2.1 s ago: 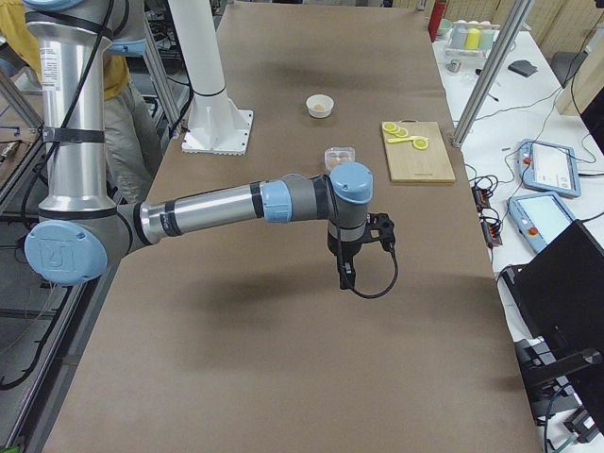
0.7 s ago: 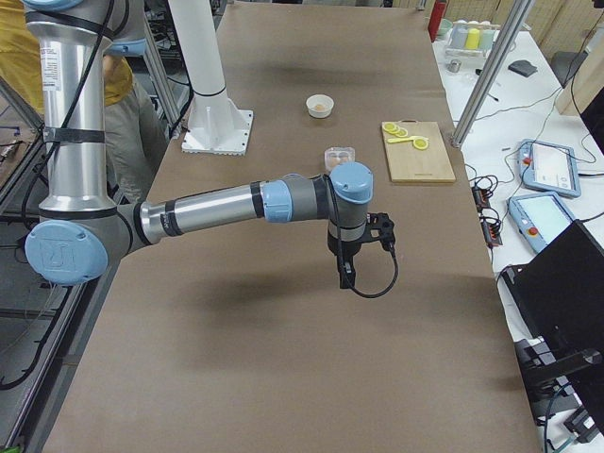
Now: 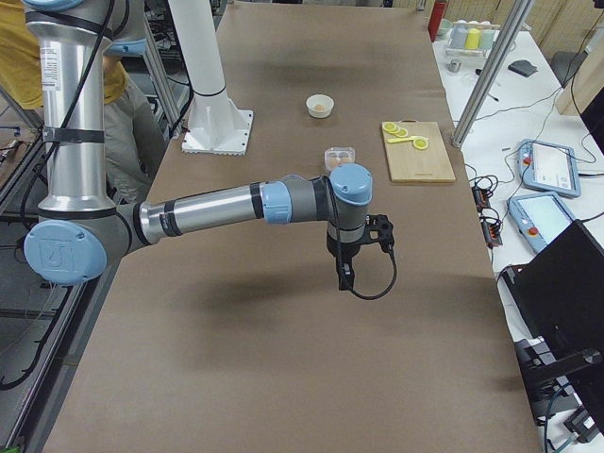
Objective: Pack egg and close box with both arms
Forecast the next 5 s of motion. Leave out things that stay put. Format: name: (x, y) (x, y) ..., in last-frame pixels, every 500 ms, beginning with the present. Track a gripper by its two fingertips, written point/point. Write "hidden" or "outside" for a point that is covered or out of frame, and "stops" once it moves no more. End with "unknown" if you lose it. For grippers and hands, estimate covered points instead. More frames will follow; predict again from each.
robot's left gripper: outside outside outside (352, 11)/(347, 17) (346, 44)/(337, 50) (334, 61)/(323, 66) (324, 73)/(313, 79) (321, 81)/(312, 85) (320, 87)/(313, 91) (319, 90)/(311, 94) (318, 94)/(310, 99)

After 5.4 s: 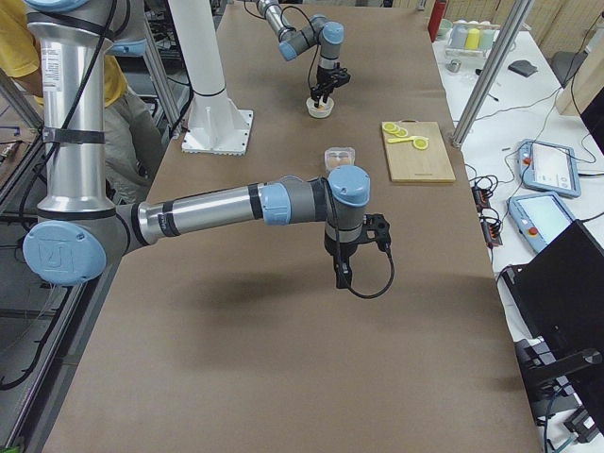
brown egg: (319, 108) (319, 108) (319, 108) (320, 107) (321, 107) (328, 105) (339, 102) (349, 101) (352, 114) (355, 128) (350, 137)
robot's left gripper: (318, 95)/(310, 100) (317, 96)/(309, 101) (317, 97)/(309, 102) (317, 102)/(310, 106) (317, 103)/(311, 106) (317, 97)/(311, 100) (326, 88)/(319, 91) (344, 95)/(337, 99) (357, 109)/(350, 113) (354, 123)/(347, 127) (347, 132)/(339, 136)

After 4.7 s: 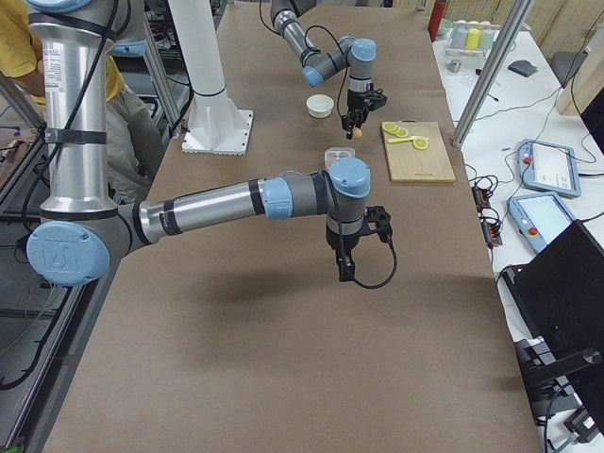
brown egg: (356, 133) (347, 139) (339, 146) (336, 150) stops
robot's left gripper: (352, 127)/(345, 131) (343, 135)/(335, 139) (336, 141)/(328, 146) (335, 142)/(327, 147) (344, 133)/(329, 142) (363, 106)/(350, 115) (378, 58)/(370, 65) (376, 17)/(371, 24) outside outside outside
robot's right gripper: (336, 251)/(344, 280) (337, 250)/(345, 279) (336, 250)/(344, 278) (337, 249)/(345, 278) (337, 249)/(345, 278) (337, 249)/(345, 278) (337, 247)/(346, 276) (338, 244)/(346, 272) (339, 239)/(349, 267) stops

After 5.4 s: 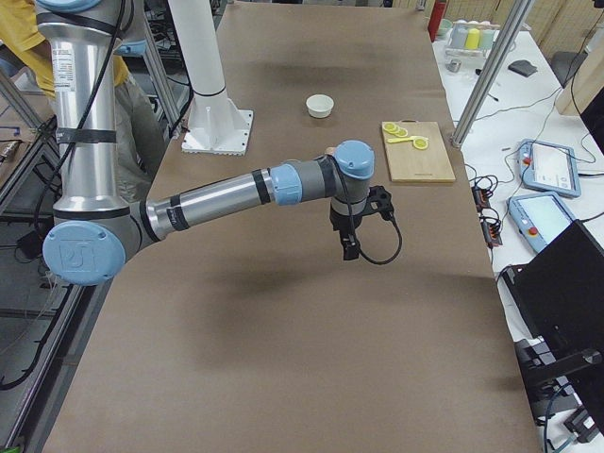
robot's right gripper: (338, 232)/(348, 259) (336, 221)/(342, 236) (336, 203)/(336, 203) (345, 176)/(345, 176) (342, 171)/(342, 171) (338, 167)/(338, 167) (340, 168)/(340, 168) (345, 159)/(345, 159) (353, 141)/(353, 141) (371, 145)/(373, 151) (378, 174)/(389, 196)

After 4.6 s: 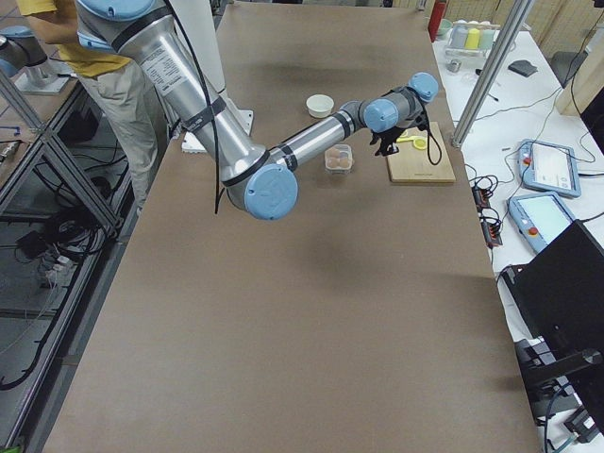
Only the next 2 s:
robot's right gripper: (372, 147)/(376, 155) (378, 178)/(389, 200) (374, 223)/(384, 249) (354, 265)/(363, 293) (337, 285)/(344, 316)

